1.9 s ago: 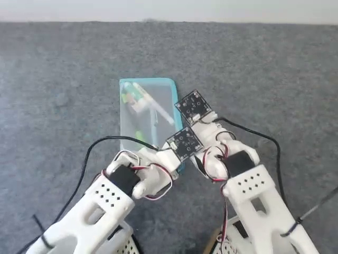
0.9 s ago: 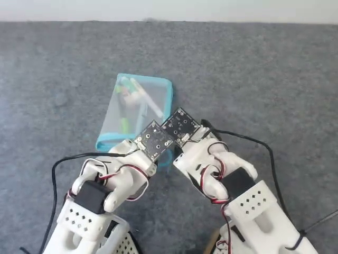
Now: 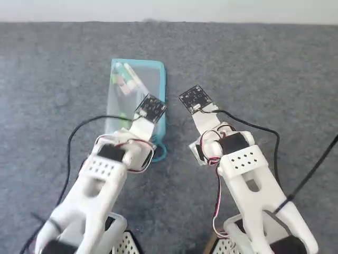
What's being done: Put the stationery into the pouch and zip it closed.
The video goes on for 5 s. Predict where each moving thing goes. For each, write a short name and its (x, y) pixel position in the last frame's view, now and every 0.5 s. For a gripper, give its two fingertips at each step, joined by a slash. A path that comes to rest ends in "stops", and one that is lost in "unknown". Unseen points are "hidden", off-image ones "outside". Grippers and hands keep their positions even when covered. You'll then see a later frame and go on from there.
blue-trimmed mesh pouch: (137, 100) (137, 100) (137, 100) (137, 100) (136, 99) (134, 92) (129, 78) (127, 77) (121, 76) (115, 75) (114, 74)
left gripper: (142, 137)/(149, 142) (133, 129)/(144, 133) (139, 135)/(148, 139) (144, 138)/(150, 141) (147, 138)/(150, 140) (141, 126)/(144, 128) (128, 92)/(132, 94) (120, 81)/(124, 84) (111, 72)/(115, 75) (103, 68)/(107, 71) (103, 68)/(107, 72)
right gripper: (195, 149)/(218, 133) (195, 149)/(218, 133) (190, 149)/(213, 133) (190, 149)/(213, 133) (190, 149)/(213, 133) (190, 149)/(213, 133) (186, 146)/(210, 128) (165, 131)/(192, 102) (148, 116)/(177, 82) (136, 100)/(166, 68) (129, 87)/(158, 53)

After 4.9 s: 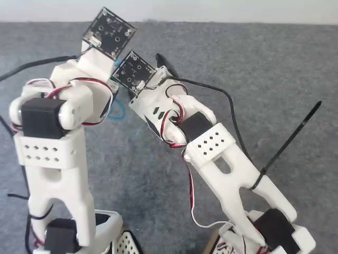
blue-trimmed mesh pouch: (114, 74) (114, 75) (121, 82) (127, 88) (129, 87) (131, 86) (132, 89) (132, 91) (132, 92) (132, 94) (134, 96)
left gripper: (103, 68)/(107, 71) (103, 71)/(107, 74) (109, 81)/(113, 84) (115, 91)/(119, 94) (118, 93)/(123, 97) (121, 95)/(125, 99) (122, 97)/(126, 100) (123, 99)/(127, 102) (124, 102)/(128, 105) (125, 105)/(129, 108) (127, 110)/(130, 113)
right gripper: (128, 87)/(157, 53) (132, 88)/(162, 52) (137, 96)/(170, 61) (143, 104)/(178, 69) (144, 103)/(180, 67) (145, 102)/(178, 69) (144, 103)/(163, 86) (147, 104)/(160, 92) (151, 105)/(161, 95) (155, 106)/(162, 99) (165, 117)/(190, 96)

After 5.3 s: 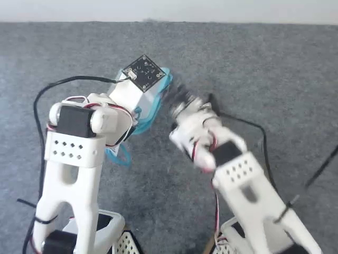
blue-trimmed mesh pouch: (135, 97) (134, 95) (134, 95) (133, 92) (131, 87) (129, 86) (132, 97) (135, 104) stops
left gripper: (128, 114)/(132, 117) (125, 109)/(129, 112) (123, 109)/(127, 113) (124, 106)/(128, 109) (124, 95)/(128, 98) (117, 88)/(121, 91) (120, 100)/(125, 103) (123, 108)/(127, 111) (120, 107)/(124, 111) (119, 106)/(123, 110) (117, 106)/(121, 109)
right gripper: (173, 126)/(210, 94) (162, 138)/(173, 87) (154, 141)/(156, 86) (159, 136)/(169, 87) (164, 136)/(184, 92) (169, 139)/(199, 95) (162, 131)/(203, 91) (148, 126)/(191, 80) (144, 126)/(184, 77) (146, 126)/(183, 81) (144, 122)/(172, 89)

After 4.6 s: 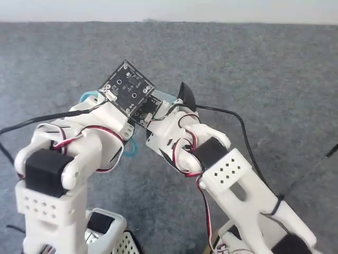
blue-trimmed mesh pouch: (133, 104) (132, 104) (131, 103) (130, 101) (129, 96) (134, 101) (135, 102) (134, 101) (133, 99) (132, 98) (138, 99)
left gripper: (119, 106)/(123, 110) (117, 106)/(121, 109) (115, 105)/(119, 108) (111, 103)/(116, 107) (106, 101)/(110, 104) (93, 99)/(98, 101) (93, 100)/(97, 102) (94, 100)/(98, 102) (96, 100)/(100, 102) (97, 100)/(101, 102) (90, 101)/(94, 103)
right gripper: (146, 126)/(183, 81) (144, 121)/(169, 91) (142, 117)/(155, 101) (143, 113)/(148, 107) (148, 110)/(152, 106) (156, 117)/(160, 113) (144, 123)/(151, 109) (131, 125)/(142, 100) (133, 118)/(142, 102) (135, 111)/(141, 103) (146, 112)/(150, 108)

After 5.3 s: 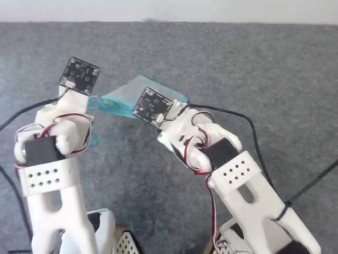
blue-trimmed mesh pouch: (144, 101) (165, 97) (187, 92) (197, 92) (200, 93) (204, 97) (206, 98) (208, 101) (208, 107) (203, 113) (204, 120)
left gripper: (82, 101)/(87, 103) (93, 112)/(98, 113) (119, 114)/(124, 115) (119, 115)/(148, 121) (118, 115)/(151, 123) (114, 111)/(156, 124) (119, 117)/(160, 133) (122, 120)/(163, 138) (127, 120)/(166, 138) (142, 121)/(176, 137) (140, 124)/(174, 140)
right gripper: (155, 116)/(159, 112) (175, 122)/(178, 118) (198, 120)/(201, 116) (202, 121)/(206, 118) (204, 123)/(208, 120) (208, 126)/(211, 123) (209, 131)/(212, 127) (210, 135)/(213, 132) (206, 142)/(209, 139) (196, 148)/(200, 144) (196, 148)/(203, 141)

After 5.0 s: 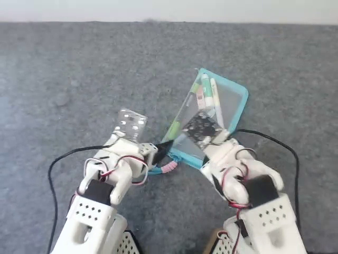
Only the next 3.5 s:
left gripper: (140, 124)/(174, 140) (98, 119)/(135, 121) (95, 132)/(130, 134) (95, 135)/(131, 138) (96, 139)/(132, 142) (97, 142)/(133, 146) stops
right gripper: (196, 148)/(203, 141) (225, 147)/(230, 144) (233, 153)/(237, 151) (234, 154)/(239, 152) (236, 154)/(240, 153) stops

